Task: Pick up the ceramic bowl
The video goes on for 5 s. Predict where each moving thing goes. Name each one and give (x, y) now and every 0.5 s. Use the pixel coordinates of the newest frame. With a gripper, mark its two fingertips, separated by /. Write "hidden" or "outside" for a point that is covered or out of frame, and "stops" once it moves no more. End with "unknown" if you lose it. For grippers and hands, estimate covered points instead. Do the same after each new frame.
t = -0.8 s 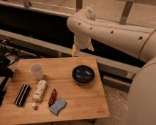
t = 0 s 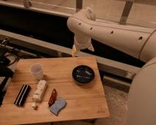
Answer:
robot's right gripper: (74, 57)/(91, 51) (74, 57)/(91, 51) (74, 57)/(91, 51) (74, 61)/(91, 55) (74, 66)/(90, 59) (73, 70)/(89, 63) (72, 74)/(88, 68) (72, 76)/(87, 70) (71, 78)/(86, 72) (71, 79)/(85, 73) (70, 80)/(85, 74)

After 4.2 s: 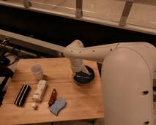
black ceramic bowl: (83, 75) (82, 76) (82, 76) (81, 76) (80, 77) (79, 77) (78, 77) (77, 78) stops
robot's right gripper: (72, 79)/(86, 73) (71, 80)/(85, 74) (70, 81)/(84, 75) (70, 82)/(84, 76) (71, 82)/(81, 78) (74, 81)/(77, 80) (68, 78)/(72, 76) (66, 77)/(69, 75) (65, 75)/(68, 73) (64, 75)/(68, 72) (63, 75)/(68, 72)

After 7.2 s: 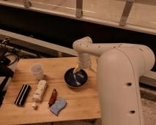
black ceramic bowl: (76, 78) (76, 78) (76, 78) (76, 78) (76, 78) (76, 78) (74, 78) (73, 78) (72, 77) (70, 75) (68, 74)
robot's right gripper: (76, 74)/(95, 74) (78, 74)/(97, 76) (79, 75)/(98, 79) (79, 76)/(97, 80) (78, 77)/(96, 80) (79, 79)/(93, 81) (83, 80)/(87, 81) (84, 78)/(85, 79) (82, 75)/(84, 76) (79, 72)/(81, 72) (77, 70)/(79, 70)

